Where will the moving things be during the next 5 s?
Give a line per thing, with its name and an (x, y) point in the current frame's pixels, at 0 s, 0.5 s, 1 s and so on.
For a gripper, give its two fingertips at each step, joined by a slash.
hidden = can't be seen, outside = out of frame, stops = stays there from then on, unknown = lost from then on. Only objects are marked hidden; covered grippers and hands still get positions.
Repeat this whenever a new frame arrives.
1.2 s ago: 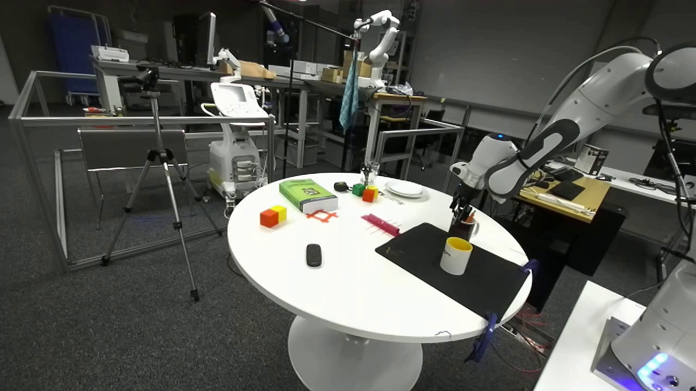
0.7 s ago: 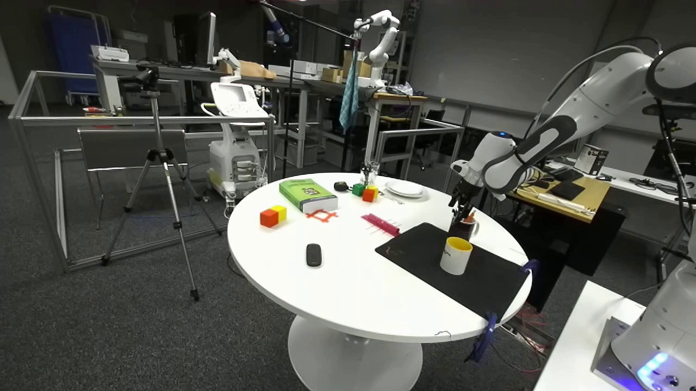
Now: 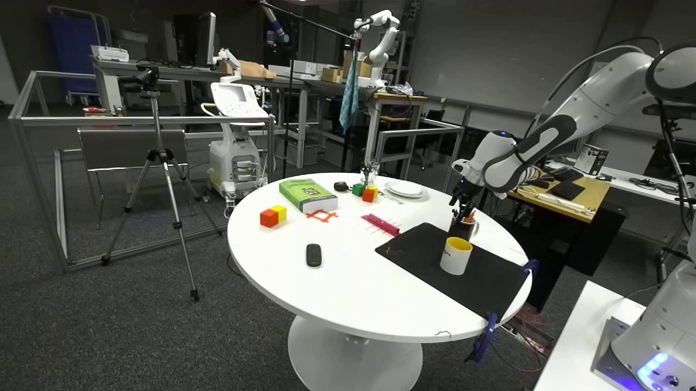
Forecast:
dark blue pen: (458, 228) (458, 228) (458, 228) (458, 226) (459, 218) (460, 208) (459, 201) (457, 199) (449, 202) (447, 207) (455, 217)
gripper: (450, 205)/(456, 220) (451, 210)/(454, 219) (453, 214)/(454, 215) (453, 212)/(454, 214) (455, 202)/(455, 203) (454, 190)/(454, 191) (456, 182)/(456, 183) (455, 179)/(454, 180) (444, 180)/(444, 180) (440, 190)/(440, 191) (449, 199)/(448, 200)

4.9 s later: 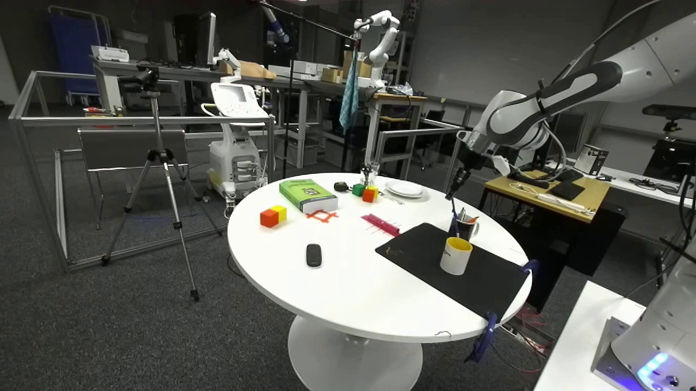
dark blue pen: (455, 216) (456, 223) (458, 229) (459, 236) (456, 243) (453, 249) stops
gripper: (448, 198)/(447, 199) (451, 203)/(450, 204) (451, 210)/(451, 211) (450, 220)/(450, 220) (450, 224)/(450, 227) (448, 215)/(447, 224) (450, 192)/(447, 200) (464, 188)/(460, 198) (481, 181)/(475, 189) (496, 182)/(492, 187) (498, 183)/(493, 187)

